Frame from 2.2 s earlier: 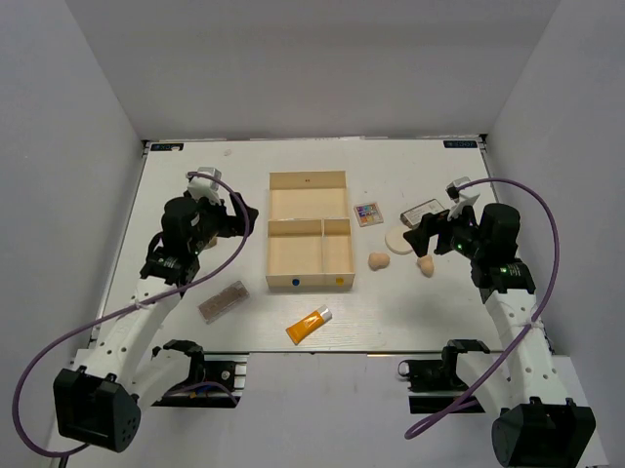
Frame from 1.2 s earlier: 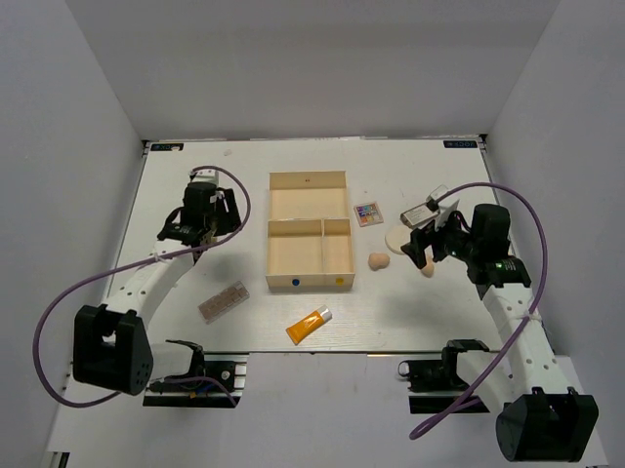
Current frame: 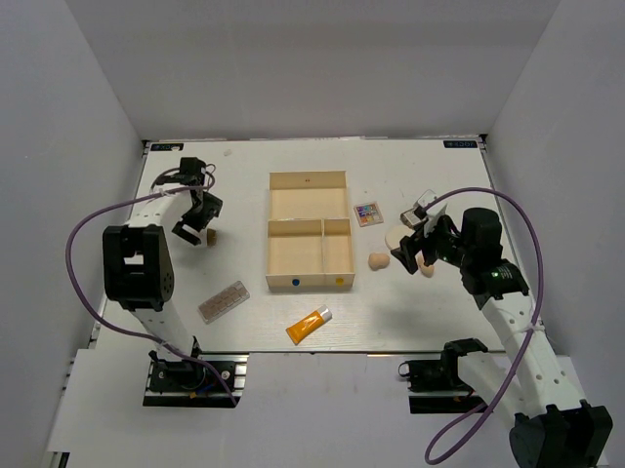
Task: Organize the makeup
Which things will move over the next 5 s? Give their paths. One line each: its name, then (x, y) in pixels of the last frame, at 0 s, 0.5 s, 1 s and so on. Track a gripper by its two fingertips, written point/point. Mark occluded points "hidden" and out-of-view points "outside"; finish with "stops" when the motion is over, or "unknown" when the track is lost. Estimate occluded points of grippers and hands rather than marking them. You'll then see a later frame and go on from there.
white bottle with brown cap: (200, 240) (200, 240) (200, 240) (203, 232) (232, 206) (274, 181) (289, 184) (292, 194) (289, 203) hidden (284, 203)
robot's left gripper: (198, 242)/(214, 218) (195, 248)/(209, 224) (191, 253)/(203, 230) (192, 248)/(203, 229) (220, 202)/(238, 187) (273, 178)/(293, 172) (280, 190)/(301, 184) (281, 191)/(304, 186) (281, 187)/(306, 181) (307, 229)/(313, 230) (302, 305)/(317, 321)

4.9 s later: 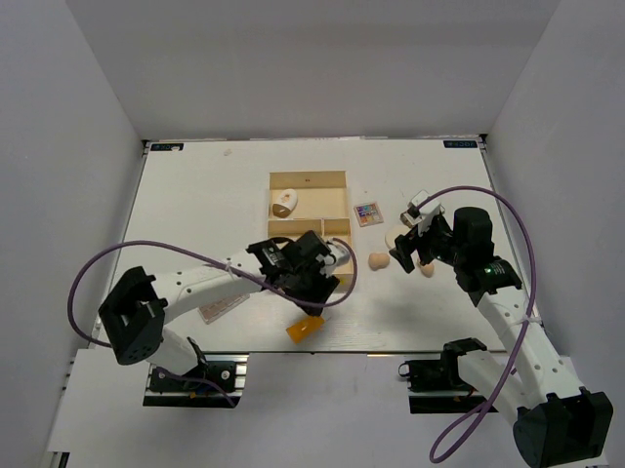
orange tube with white cap: (309, 325) (309, 325) (315, 315) (331, 268) (333, 205) (318, 201) (316, 208) stops
robot's left gripper: (306, 300)/(320, 313) (296, 313)/(313, 333) (312, 322)/(316, 325) (334, 257)/(339, 260) (330, 184)/(335, 186) (296, 172)/(318, 175) (285, 199)/(291, 200) (244, 240)/(271, 246) (241, 250)/(268, 257) stops
robot's right gripper: (390, 250)/(412, 229) (391, 250)/(414, 229) (391, 249)/(414, 228) (392, 249)/(415, 228) (392, 248)/(416, 226) (392, 249)/(416, 228) (393, 247)/(417, 227) (396, 215)/(424, 206) (406, 218)/(435, 221) (407, 213)/(434, 221) (410, 206)/(435, 219)

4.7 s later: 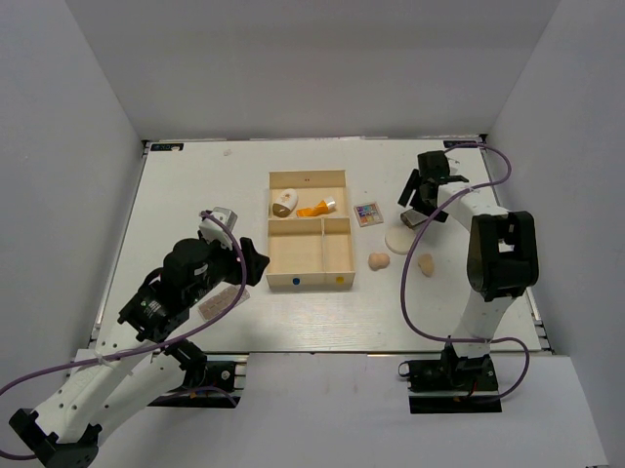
dark-edged rectangular case with white label: (423, 214) (423, 214) (423, 212) (421, 210) (418, 203) (380, 194) (334, 206) (307, 234) (302, 248) stops
robot's left gripper: (242, 250)/(268, 257) (242, 250)/(268, 257) (242, 250)/(269, 257) (242, 250)/(268, 257) (241, 250)/(268, 257) (241, 249)/(268, 256) (238, 248)/(265, 254) (236, 248)/(264, 253) (234, 250)/(264, 254) (245, 260)/(259, 264) (228, 256)/(256, 262)
robot's right gripper: (408, 206)/(434, 217) (410, 207)/(434, 220) (416, 208)/(433, 218) (416, 206)/(432, 214) (411, 199)/(428, 205) (382, 178)/(400, 179) (317, 210)/(332, 204) (293, 241)/(307, 230) (293, 243)/(311, 229) (328, 209)/(334, 202) (350, 205)/(364, 189)

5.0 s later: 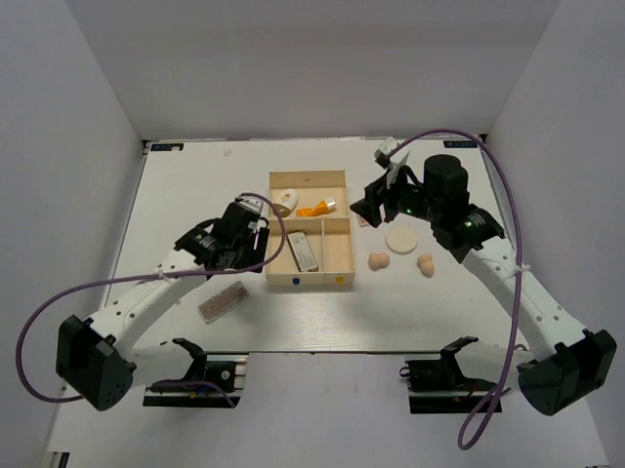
robot's left gripper: (228, 256)/(257, 262) (227, 271)/(260, 277) (222, 289)/(256, 281) (222, 306)/(241, 277) (215, 319)/(223, 287) (216, 316)/(225, 285) (221, 254)/(246, 232) (224, 242)/(253, 257) (220, 269)/(238, 296) (211, 289)/(224, 317) (211, 281)/(225, 307)
robot's right gripper: (350, 205)/(364, 189) (366, 210)/(381, 191) (370, 213)/(386, 193) (370, 216)/(386, 196) (371, 215)/(387, 196) stops

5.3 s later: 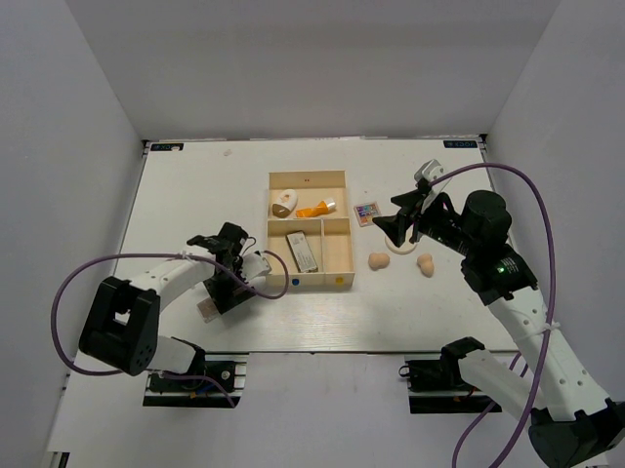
long brown eyeshadow palette: (223, 300) (223, 297) (223, 297) (224, 300) (225, 301) (225, 303) (225, 304) (224, 303) hidden (277, 231) (293, 242)
robot's left gripper: (209, 284)/(223, 310) (210, 273)/(226, 299) (209, 276)/(226, 301) (213, 282)/(229, 306) (214, 284)/(230, 309) (213, 293)/(227, 318) (210, 297)/(224, 322) (210, 295)/(220, 311) (227, 216)/(239, 233) (265, 227)/(273, 245) (279, 239)/(288, 253)

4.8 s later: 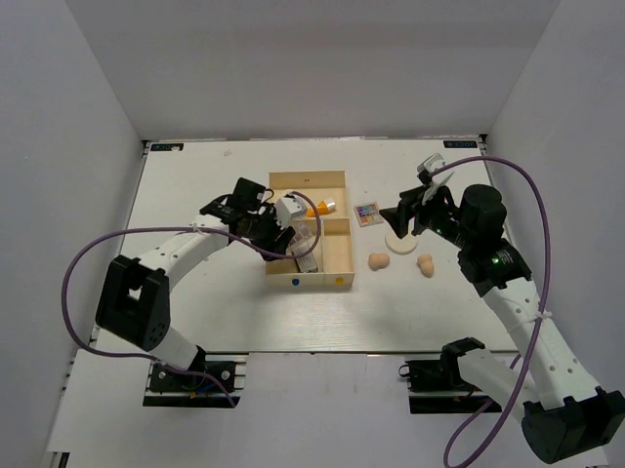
small multicolored eyeshadow palette: (368, 214) (368, 214) (368, 214) (368, 214) (368, 214) (368, 213) (366, 212) (368, 210) (365, 189) (343, 208) (322, 230)
robot's left gripper: (276, 241)/(285, 256) (283, 241)/(293, 255) (282, 241)/(294, 259) (281, 226)/(302, 247) (242, 222)/(273, 233) stops
robot's right gripper: (380, 209)/(400, 194) (382, 208)/(401, 193) (378, 211)/(403, 192) (375, 213)/(399, 196) (363, 197)/(386, 186) (361, 211)/(383, 203) (356, 217)/(378, 208) (361, 215)/(381, 207) (352, 192)/(372, 178) (302, 241)/(313, 222) (295, 248)/(306, 225)

